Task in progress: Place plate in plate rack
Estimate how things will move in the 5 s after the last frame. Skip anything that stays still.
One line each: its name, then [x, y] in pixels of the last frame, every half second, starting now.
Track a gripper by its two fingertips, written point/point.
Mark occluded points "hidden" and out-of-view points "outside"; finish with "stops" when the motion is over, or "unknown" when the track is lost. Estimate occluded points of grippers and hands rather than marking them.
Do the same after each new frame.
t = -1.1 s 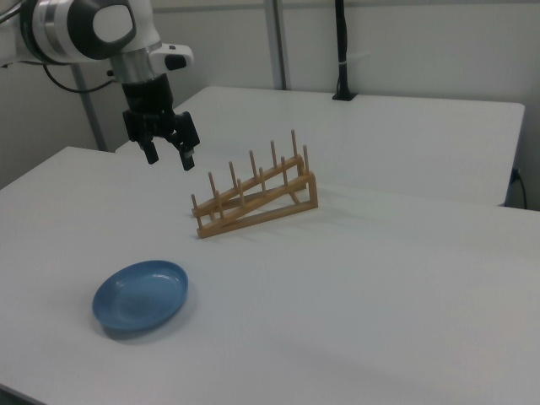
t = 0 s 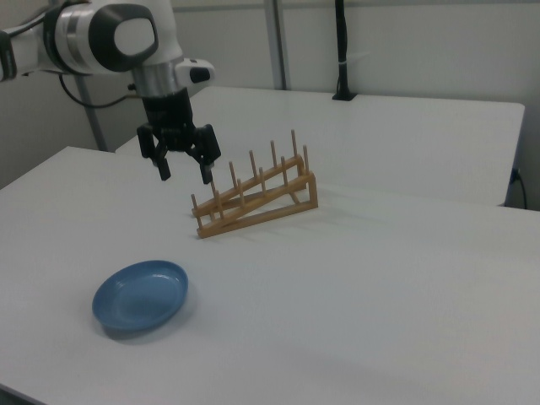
blue plate: [140, 295] [140, 295] [140, 295] [140, 293] [151, 273] [169, 220] [188, 160] [222, 131] [233, 118] [240, 124] [245, 129]
gripper: [208, 183]/[169, 180] [201, 227]/[160, 228] [195, 273]/[158, 274] [191, 293]/[178, 294] [194, 269]/[191, 269] [199, 201]/[197, 201] [217, 153]/[215, 153] [244, 124]/[243, 124] [248, 115]/[246, 115] [256, 112]/[255, 112] [261, 123]/[260, 124]

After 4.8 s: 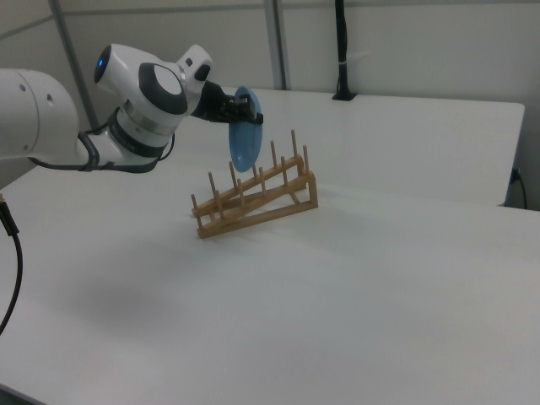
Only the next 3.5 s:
blue plate: [246, 128] [245, 129] [244, 130] [244, 138] [244, 151] [246, 158] [247, 164] [247, 164]
gripper: [261, 120]/[260, 120] [262, 122]/[261, 122] [263, 121]/[262, 122] [251, 126]/[250, 127] [256, 135]/[250, 138] [259, 124]/[237, 131] [229, 127]/[208, 125] [193, 156]/[166, 150]

